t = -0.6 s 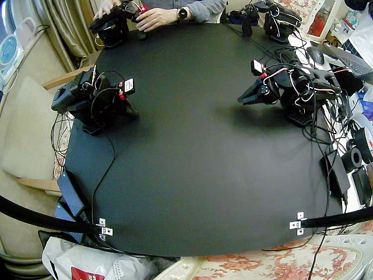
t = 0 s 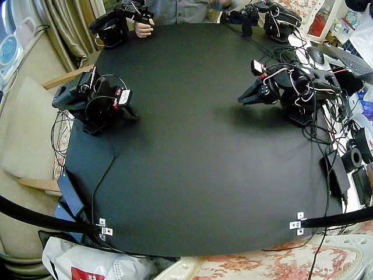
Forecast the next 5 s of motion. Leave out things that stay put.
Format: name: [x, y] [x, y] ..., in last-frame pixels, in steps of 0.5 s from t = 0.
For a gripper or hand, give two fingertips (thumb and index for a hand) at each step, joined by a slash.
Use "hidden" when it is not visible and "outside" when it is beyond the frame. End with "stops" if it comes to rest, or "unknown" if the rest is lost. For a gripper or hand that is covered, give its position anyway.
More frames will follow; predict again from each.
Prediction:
right black gripper: [238, 100]/[242, 104] [238, 100]/[243, 104] [238, 100]/[243, 104] [238, 100]/[243, 104] [238, 100]/[243, 104] [238, 100]/[243, 104] [238, 100]/[243, 104] [238, 100]/[243, 104] [234, 96]/[239, 100] [230, 91]/[234, 97] [223, 65]/[227, 71]
operator hand on the right: [220, 3]/[225, 5] [229, 10]/[235, 13] [237, 17]/[244, 21] [240, 21]/[248, 25] [240, 21]/[247, 26] [240, 22]/[247, 27] [241, 23]/[247, 27] [240, 22]/[247, 27] [239, 16]/[245, 18] [237, 11]/[243, 8] [235, 13]/[241, 16]
hand with navy sleeve: outside outside [343, 48]/[339, 50] [343, 48]/[339, 49] [343, 47]/[339, 49] [336, 42]/[331, 44] [289, 25]/[282, 25] [209, 36]/[199, 43] [208, 45]/[184, 49] [208, 55]/[169, 54] [218, 56]/[205, 45]

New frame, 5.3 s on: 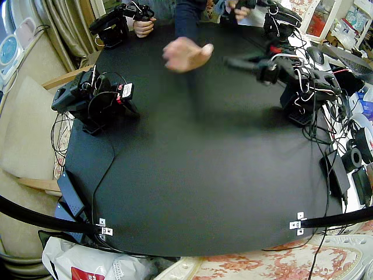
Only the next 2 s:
right black gripper: [223, 60]/[227, 66] [238, 82]/[242, 85] [229, 67]/[233, 72] [223, 65]/[227, 72] [222, 76]/[227, 82]
operator hand on the right: [233, 6]/[235, 11] [240, 7]/[242, 10] [237, 7]/[238, 12] [236, 10]/[238, 16] [236, 15]/[240, 20]
hand with navy sleeve: [210, 46]/[173, 44] [227, 38]/[235, 16] [212, 26]/[192, 8] [215, 16]/[188, 2] [234, 13]/[222, 0]

